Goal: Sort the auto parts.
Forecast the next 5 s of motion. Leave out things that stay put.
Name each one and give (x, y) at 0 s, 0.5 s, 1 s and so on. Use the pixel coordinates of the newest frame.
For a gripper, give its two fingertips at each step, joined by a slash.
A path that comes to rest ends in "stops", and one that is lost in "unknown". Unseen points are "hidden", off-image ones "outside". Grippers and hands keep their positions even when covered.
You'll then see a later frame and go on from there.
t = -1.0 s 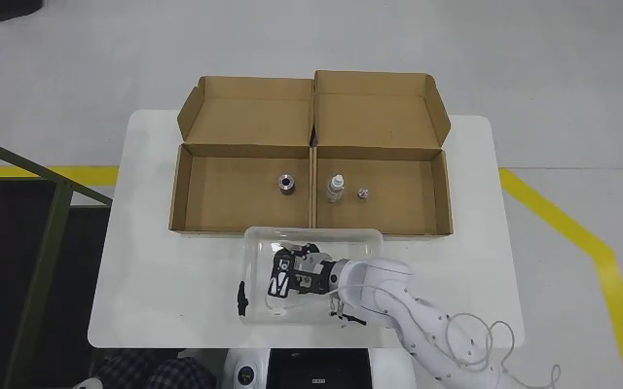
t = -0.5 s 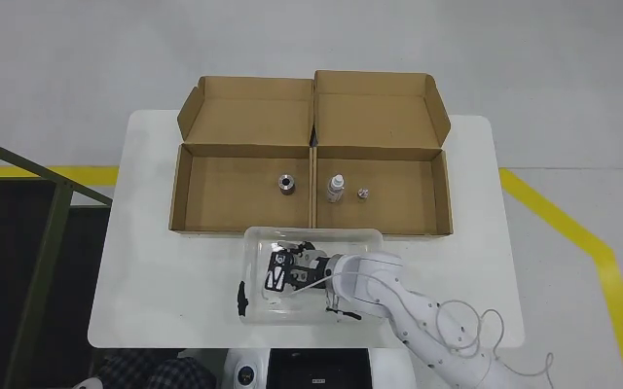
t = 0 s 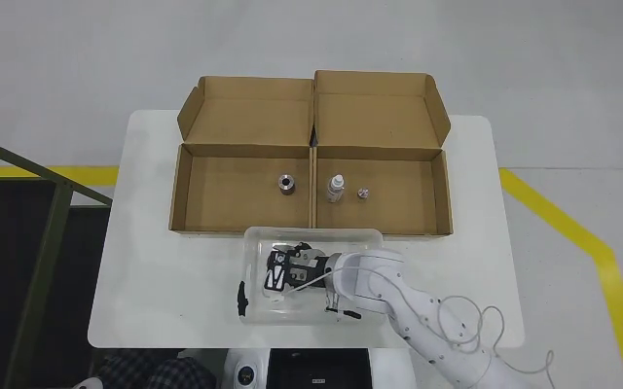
black cylindrical sleeve: hidden hidden (284, 251) (305, 234) (320, 226) (316, 223) (300, 214) (286, 206) hidden hidden hidden
robot's right gripper: (273, 275)/(278, 248) (271, 275)/(277, 247) (274, 266)/(281, 235) (298, 245)/(309, 213) (312, 238)/(326, 206) (305, 238)/(318, 207) (288, 228)/(300, 198) (273, 214)/(285, 187) (271, 209)/(283, 184) (276, 208)/(288, 185) (276, 208)/(288, 185)

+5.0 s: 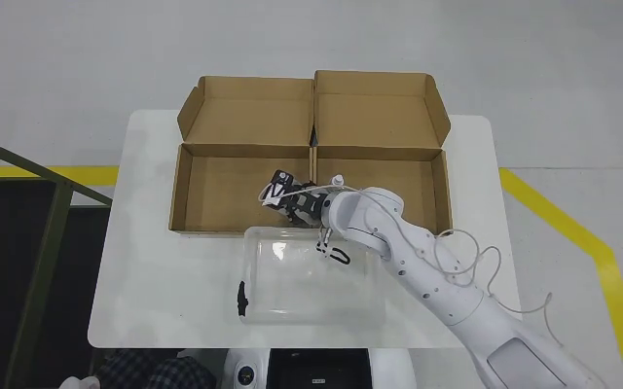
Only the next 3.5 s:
robot's right gripper: (276, 208)/(288, 185) (277, 209)/(288, 186) (276, 211)/(289, 185) (270, 208)/(283, 179) (284, 211)/(302, 175) (348, 225)/(394, 166) (399, 237)/(453, 189) (435, 249)/(495, 210)

